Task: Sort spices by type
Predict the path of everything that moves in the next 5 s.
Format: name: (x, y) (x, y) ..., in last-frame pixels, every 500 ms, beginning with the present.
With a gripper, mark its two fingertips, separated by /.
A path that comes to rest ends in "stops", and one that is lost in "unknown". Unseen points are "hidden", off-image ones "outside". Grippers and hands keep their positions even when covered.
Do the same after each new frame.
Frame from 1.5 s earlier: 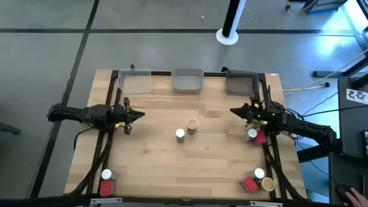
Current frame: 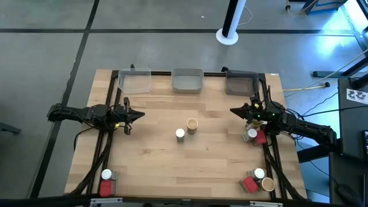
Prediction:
robot's left gripper: (145, 114)/(145, 115) (145, 114)/(145, 115) (145, 114)/(145, 115) (145, 114)/(145, 114) (143, 111)/(143, 111) (147, 111)/(147, 111) (160, 112)/(160, 112) (175, 116)/(176, 116) (178, 113)/(180, 122) (183, 121)/(185, 133) (183, 121)/(185, 133)

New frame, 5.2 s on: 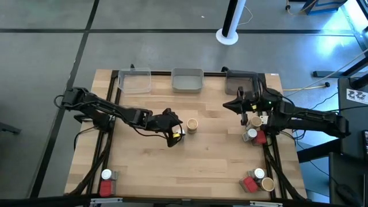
white-capped spice jar: (181, 136) (181, 136) (181, 136) (181, 136) (177, 131) (166, 115) (153, 90) hidden hidden hidden hidden
robot's left gripper: (183, 124)/(185, 135) (181, 127)/(182, 138) (181, 129)/(182, 139) (183, 130)/(183, 137) (181, 127)/(182, 135) (169, 109)/(172, 116) (151, 80)/(157, 85) (139, 67)/(145, 70) (138, 65)/(145, 67) (139, 70)/(146, 72) (141, 74)/(147, 75)
robot's right gripper: (223, 105)/(223, 105) (221, 95)/(221, 95) stops

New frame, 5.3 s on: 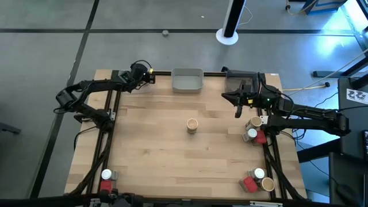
robot's left gripper: (141, 74)/(148, 75) (139, 70)/(147, 72) (147, 68)/(154, 73) (163, 91)/(166, 101) (170, 111)/(170, 122) (174, 127)/(173, 139) (161, 135)/(161, 146) (145, 145)/(149, 155) (131, 152)/(138, 159) (116, 163)/(124, 170) (108, 170)/(116, 178)
robot's right gripper: (222, 95)/(222, 94) (221, 95)/(221, 95) (221, 95)/(221, 95) (221, 95)/(221, 95) (221, 95)/(222, 95) (221, 95)/(221, 95) (221, 95)/(222, 95) (223, 90)/(223, 89) (226, 85)/(226, 85) stops

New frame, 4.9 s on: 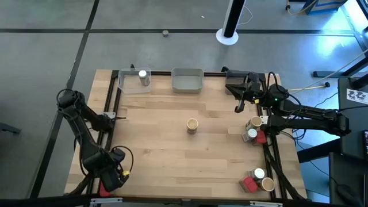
robot's left gripper: (109, 170)/(117, 177) (105, 171)/(112, 180) (106, 171)/(109, 181) (106, 167)/(109, 178) (107, 169)/(109, 177) (111, 164)/(114, 172) (125, 155)/(128, 163) (140, 139)/(142, 147) (148, 116)/(150, 123) (145, 95)/(147, 102) (137, 79)/(140, 86)

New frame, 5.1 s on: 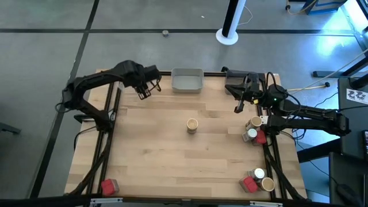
robot's left gripper: (137, 77)/(141, 84) (134, 75)/(137, 81) (134, 78)/(137, 84) (137, 82)/(140, 88) (137, 82)/(141, 89) (137, 76)/(142, 84) (147, 80)/(151, 88) (164, 91)/(168, 100) (179, 102)/(180, 114) (184, 104)/(184, 115) (169, 103)/(169, 114)
robot's right gripper: (225, 86)/(225, 85) (225, 86)/(225, 85) (225, 86)/(225, 85) (225, 86)/(225, 85) (225, 85)/(225, 85) (225, 85)/(225, 85) (225, 85)/(225, 85) (225, 85)/(225, 85) (220, 87)/(220, 87) (219, 92)/(219, 92) (224, 99)/(224, 99)

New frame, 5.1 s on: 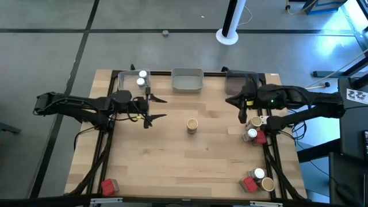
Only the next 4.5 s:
robot's right gripper: (226, 101)/(226, 101) (234, 116)/(234, 116) (246, 125)/(247, 124) (247, 134)/(258, 128) (246, 137)/(256, 133) (247, 137)/(256, 133) (242, 137)/(251, 133) (241, 136)/(250, 132) (242, 137)/(248, 134) (237, 135)/(243, 132)

